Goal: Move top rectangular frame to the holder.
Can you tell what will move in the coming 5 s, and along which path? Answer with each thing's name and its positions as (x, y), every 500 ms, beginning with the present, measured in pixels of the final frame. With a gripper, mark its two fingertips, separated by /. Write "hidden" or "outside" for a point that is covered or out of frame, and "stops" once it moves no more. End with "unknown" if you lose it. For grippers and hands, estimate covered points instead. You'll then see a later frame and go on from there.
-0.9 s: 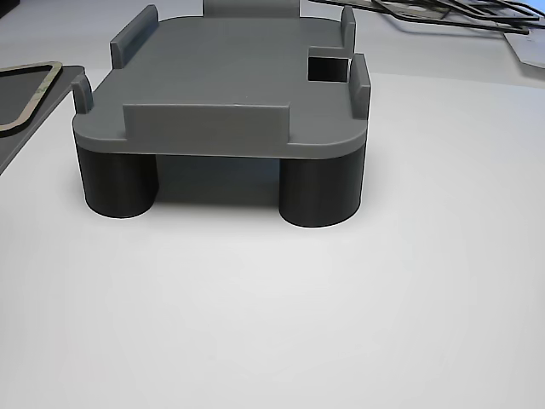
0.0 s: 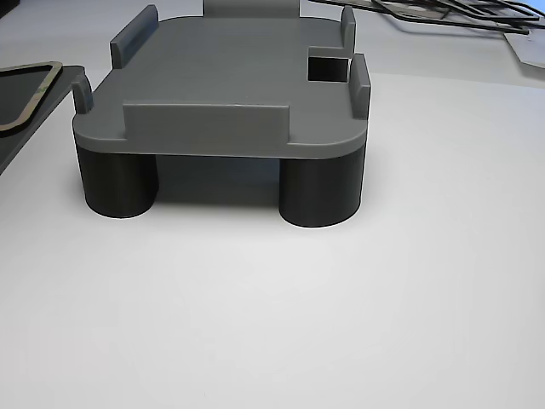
rounded rectangular frame: (7, 96) (7, 96) (7, 96) (7, 96) (6, 95) (6, 94) (10, 63) (37, 3) (135, 3) (216, 5) (233, 16)
black robot gripper: outside outside outside outside outside outside outside outside outside (120, 25)/(140, 20) (114, 43)/(134, 37)

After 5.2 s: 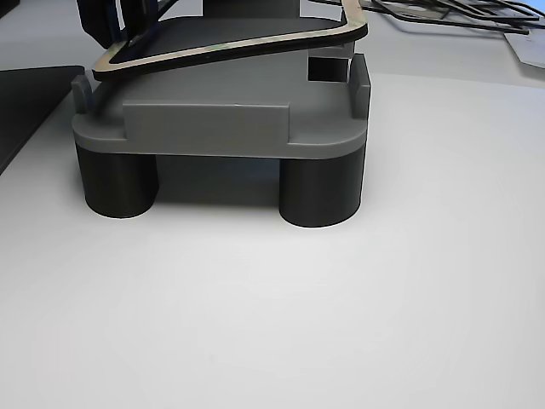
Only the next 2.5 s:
rounded rectangular frame: (240, 20) (234, 31) (227, 42) (231, 59) (232, 66) (232, 66)
black robot gripper: (112, 50)/(132, 44) (106, 60)/(128, 53) (100, 69)/(124, 62) outside outside outside

